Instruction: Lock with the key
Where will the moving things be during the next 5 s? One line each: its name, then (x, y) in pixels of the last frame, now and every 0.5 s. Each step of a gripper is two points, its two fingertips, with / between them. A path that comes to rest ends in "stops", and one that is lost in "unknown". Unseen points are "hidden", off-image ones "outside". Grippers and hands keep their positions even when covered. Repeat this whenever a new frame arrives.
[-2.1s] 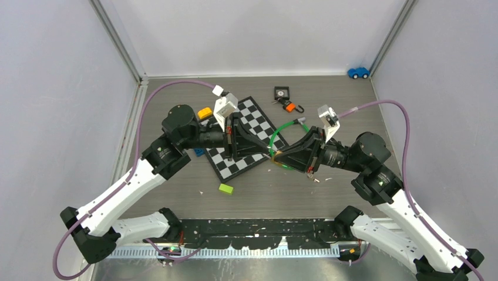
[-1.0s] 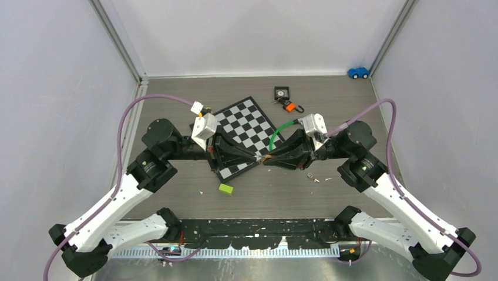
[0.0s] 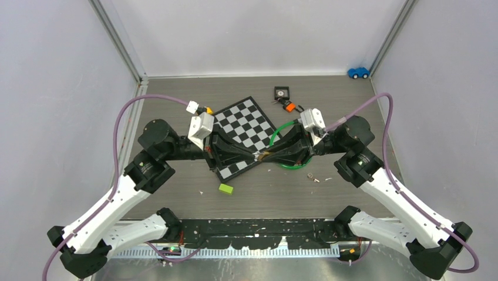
robot's left gripper: (255, 155)/(255, 156) (254, 154)/(254, 155) (255, 152)/(255, 153) (255, 151)/(255, 152) (257, 155)/(257, 156) (261, 157)/(261, 158) (263, 159)/(263, 160) (265, 162)/(265, 163) (267, 162)/(267, 163) stops

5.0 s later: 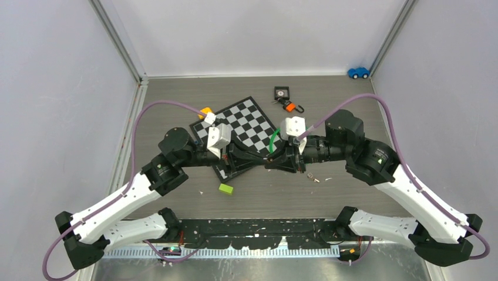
brass padlock: (267, 161) (265, 167) (262, 172) (259, 173) (254, 167) (253, 168) (254, 168) (254, 169) (255, 170) (255, 171) (252, 164)
robot's left gripper: (269, 161)/(269, 162) (266, 163)/(266, 164) (261, 167)/(261, 168) (257, 168)/(257, 169) (248, 162)/(248, 163) (247, 164)/(247, 165) (248, 165)/(249, 166) (248, 165)/(249, 166) (248, 165)/(248, 166) (249, 165)/(249, 166) (245, 163)/(245, 164)
robot's right gripper: (265, 164)/(265, 160) (263, 167)/(263, 163) (267, 167)/(268, 158) (272, 165)/(274, 147) (270, 167)/(272, 150) (263, 173)/(264, 159) (262, 171)/(262, 165) (262, 173)/(262, 166) (262, 170)/(262, 170) (264, 171)/(264, 171) (269, 182)/(269, 182)

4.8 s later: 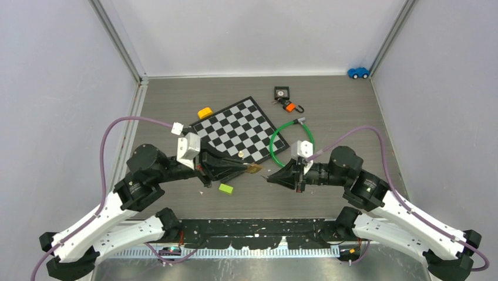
brass padlock: (252, 168) (251, 158) (254, 167) (253, 182) (255, 187) stops
small silver key: (265, 178) (267, 175) (271, 191) stops
robot's left gripper: (247, 164)/(247, 165) (247, 153)/(247, 154) (253, 162)/(253, 162) (255, 176)/(256, 176) (258, 178)/(259, 178) (258, 180)/(261, 182) (247, 171)/(261, 179) (238, 150)/(256, 159) (219, 141)/(241, 149) (208, 144)/(229, 152) (192, 147)/(214, 157)
robot's right gripper: (267, 178)/(267, 178) (270, 178)/(270, 178) (272, 194)/(272, 194) (275, 190)/(278, 190) (280, 178)/(287, 177) (290, 171)/(298, 170) (294, 171)/(302, 170) (297, 161)/(311, 162) (313, 150)/(331, 155) (303, 127)/(319, 131) (286, 117)/(301, 113)

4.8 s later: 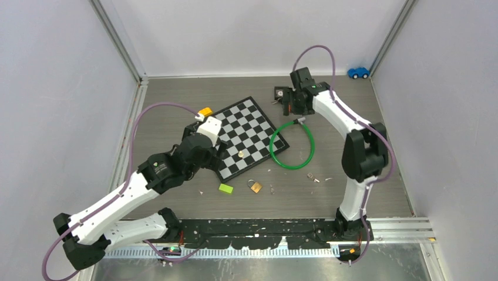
orange padlock: (293, 107) (293, 107) (293, 107) (293, 107) (295, 104) (302, 85) (285, 98) (262, 104) (261, 100) (261, 107) (259, 113)
black-headed keys: (281, 102) (281, 102) (281, 102) (281, 102) hidden hidden (286, 81) (266, 85) (269, 81) (268, 88) (265, 94)
robot's left gripper: (197, 145)/(219, 154) (191, 148)/(212, 158) (193, 148)/(214, 159) (195, 148)/(216, 160) (195, 145)/(217, 156) (191, 144)/(216, 151) (216, 144)/(237, 153) (239, 132)/(253, 141) (243, 126)/(249, 134) (251, 125)/(256, 131) (255, 127)/(257, 132)
robot's right gripper: (288, 115)/(304, 114) (287, 116)/(300, 110) (284, 110)/(295, 102) (284, 110)/(291, 105) (285, 110)/(293, 106) (293, 74)/(304, 71) (281, 86)/(290, 88) (260, 92)/(267, 93) (261, 89)/(264, 91) (262, 95)/(264, 97) (259, 102)/(261, 105)

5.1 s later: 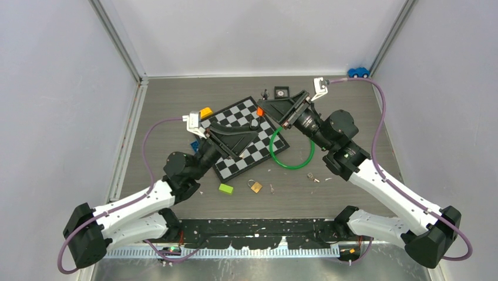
orange padlock: (259, 114) (258, 119) (257, 122) (257, 123) (257, 124) (255, 126) (252, 129) (246, 135) (241, 135) (242, 143) (246, 147)
black-headed keys: (265, 95) (263, 101) (263, 105) (263, 106) (264, 107) (266, 111) (264, 117) (256, 128) (253, 129) (258, 139) (262, 142)
robot's left gripper: (255, 127)/(256, 131) (255, 129)/(257, 131) (253, 128)/(256, 130) (256, 130)/(260, 132) (260, 134)/(261, 134) (256, 137)/(257, 138) (250, 136)/(252, 137) (238, 141)/(240, 142) (233, 139)/(234, 140) (233, 147)/(233, 149) (237, 152)/(237, 154)
robot's right gripper: (259, 103)/(261, 105) (257, 109)/(261, 112) (256, 112)/(261, 115) (256, 112)/(261, 116) (256, 114)/(261, 118) (257, 118)/(263, 122) (255, 119)/(261, 123) (261, 137)/(268, 139) (267, 147)/(277, 135) (262, 143)/(269, 121) (257, 141)/(261, 120)

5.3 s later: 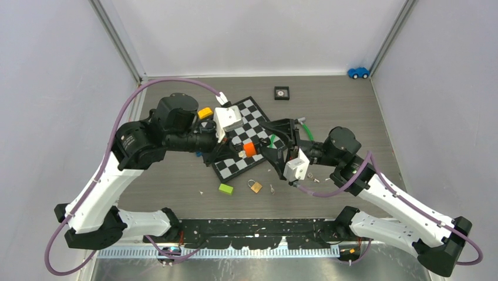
orange padlock: (247, 150) (250, 152) (249, 149) (250, 151) (252, 149) (252, 150) (253, 153) (254, 155) stops
black-headed keys: (264, 144) (265, 147) (264, 146) (266, 146) (267, 144) (268, 145) (269, 148) (269, 150) (270, 152) stops
robot's right gripper: (256, 147)/(259, 125) (255, 160)/(256, 137) (254, 165)/(255, 142) (251, 154)/(252, 133) (250, 145)/(254, 124) (253, 141)/(258, 120) (255, 143)/(261, 122) (255, 156)/(257, 134) (255, 158)/(257, 136) (258, 160)/(258, 145) (254, 160)/(253, 150)

